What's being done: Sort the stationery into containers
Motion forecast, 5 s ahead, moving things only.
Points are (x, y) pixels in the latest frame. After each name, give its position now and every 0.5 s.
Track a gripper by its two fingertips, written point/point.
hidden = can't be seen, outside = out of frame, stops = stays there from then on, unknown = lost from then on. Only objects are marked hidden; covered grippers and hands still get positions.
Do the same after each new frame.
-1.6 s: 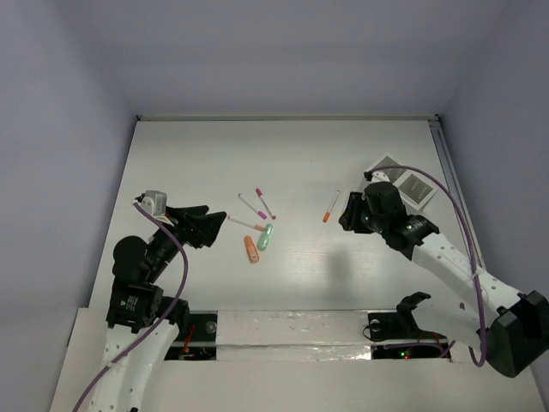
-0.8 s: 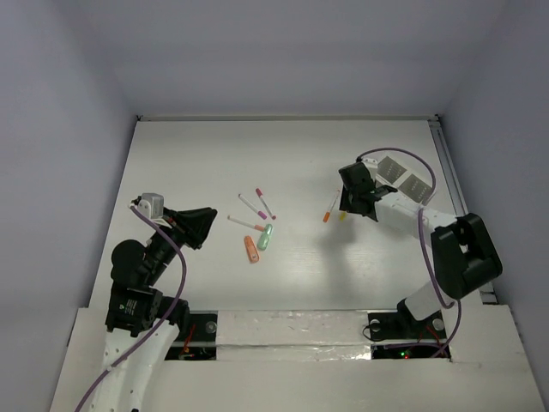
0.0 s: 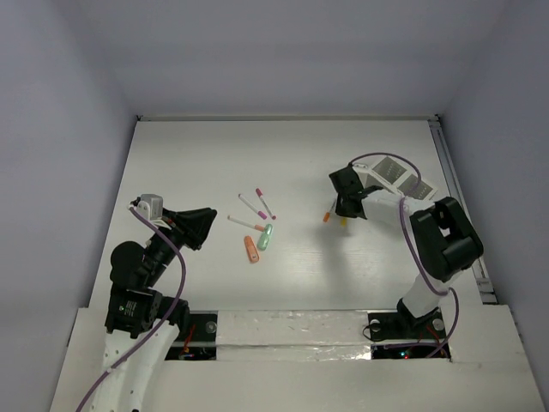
yellow-capped white marker: (346, 209) (345, 214) (344, 219) (356, 194) hidden hidden hidden hidden hidden hidden hidden
right gripper: (340, 213)/(350, 215) (340, 214)/(349, 216) (340, 215)/(348, 217) (353, 191)/(360, 194) (373, 168)/(379, 171) (378, 171)/(386, 174) (378, 166)/(394, 172) (342, 186)/(363, 191) (322, 201)/(339, 205) (328, 200)/(339, 203) (332, 199)/(342, 201)

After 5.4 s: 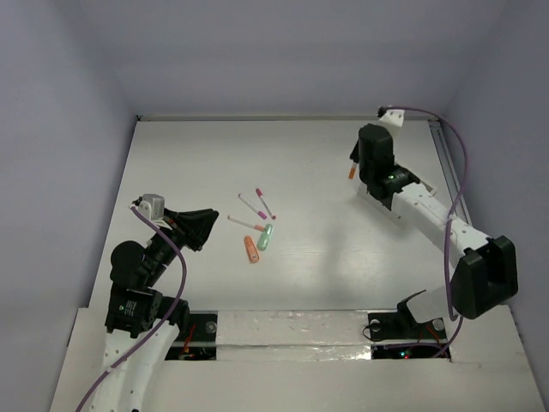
orange-capped white marker: (356, 162) hidden hidden hidden (377, 172) (377, 172) (377, 172) hidden hidden hidden hidden
right gripper: (352, 158)/(359, 161) (366, 155)/(374, 158) (365, 169)/(375, 172) (358, 151)/(374, 155) (259, 204)/(273, 200) (260, 207)/(271, 201) (265, 204)/(272, 200) (343, 148)/(350, 150) (371, 160)/(378, 163) (372, 175)/(381, 178) (359, 158)/(374, 162)

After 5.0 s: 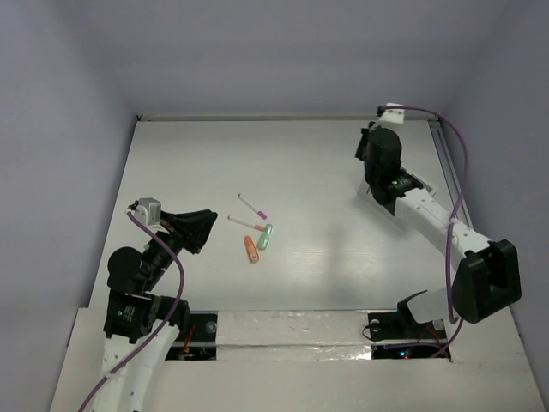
magenta-capped white marker: (252, 206) (252, 206) (252, 205) (257, 203) (280, 190) hidden hidden hidden (383, 170) stops
right gripper: (358, 157)/(374, 161) (308, 174)/(322, 175) (274, 192)/(285, 190) (253, 204)/(260, 200) (317, 171)/(324, 171) (369, 157)/(377, 160) (378, 167)/(389, 170) (372, 158)/(403, 164) (279, 179)/(286, 194) (265, 193)/(272, 200) (252, 207)/(258, 206)

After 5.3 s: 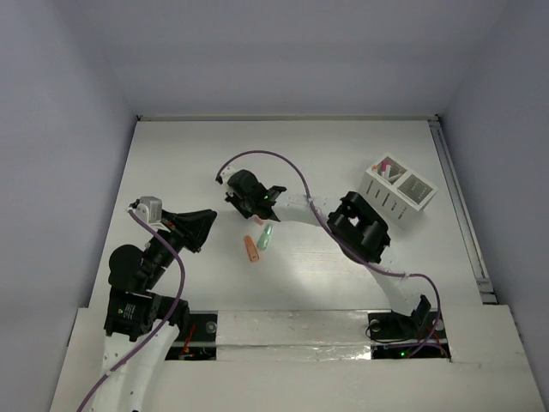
peach-capped white marker: (247, 213) (334, 160) hidden hidden hidden hidden hidden (394, 179) stops
right gripper: (244, 215)/(250, 210) (328, 163)/(335, 164) (372, 153)/(380, 156) (382, 163)/(395, 166) (367, 173)/(387, 177) (326, 199)/(343, 201) (285, 225)/(298, 226) (277, 231)/(288, 233) (339, 198)/(348, 201) (401, 164)/(408, 170) (404, 182)/(412, 186)

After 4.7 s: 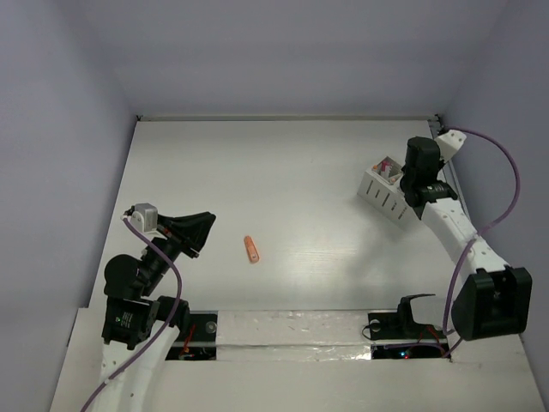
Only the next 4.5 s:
right gripper: (403, 178)/(412, 183) (404, 185)/(413, 189) (402, 174)/(422, 185) (328, 213)/(346, 217) (245, 258)/(261, 252) (295, 233)/(307, 231) (351, 203)/(363, 206) (407, 174)/(418, 181) (403, 171)/(411, 185) (399, 168)/(402, 188)

